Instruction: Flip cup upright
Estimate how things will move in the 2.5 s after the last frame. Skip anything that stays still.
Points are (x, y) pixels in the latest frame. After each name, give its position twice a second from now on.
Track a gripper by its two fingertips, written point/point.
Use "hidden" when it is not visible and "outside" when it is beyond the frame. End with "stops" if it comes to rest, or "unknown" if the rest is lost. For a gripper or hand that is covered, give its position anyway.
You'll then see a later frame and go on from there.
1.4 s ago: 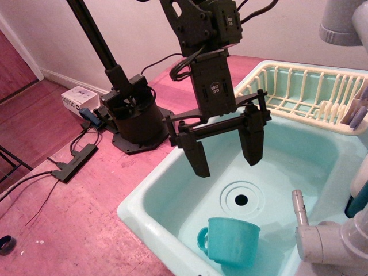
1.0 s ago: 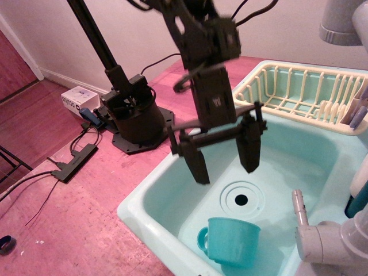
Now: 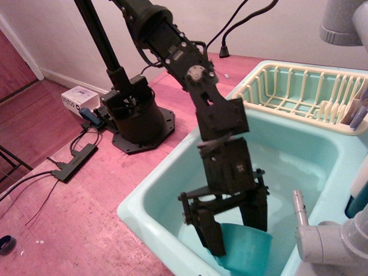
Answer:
teal plastic cup: (242, 250) (259, 250) (263, 220) (254, 234) (248, 236) (244, 235)
black robot gripper: (220, 255)/(259, 238) (234, 263)/(253, 253) (230, 231)/(245, 225) (222, 240)/(237, 239) (212, 237)/(247, 241) (204, 209)/(256, 215)

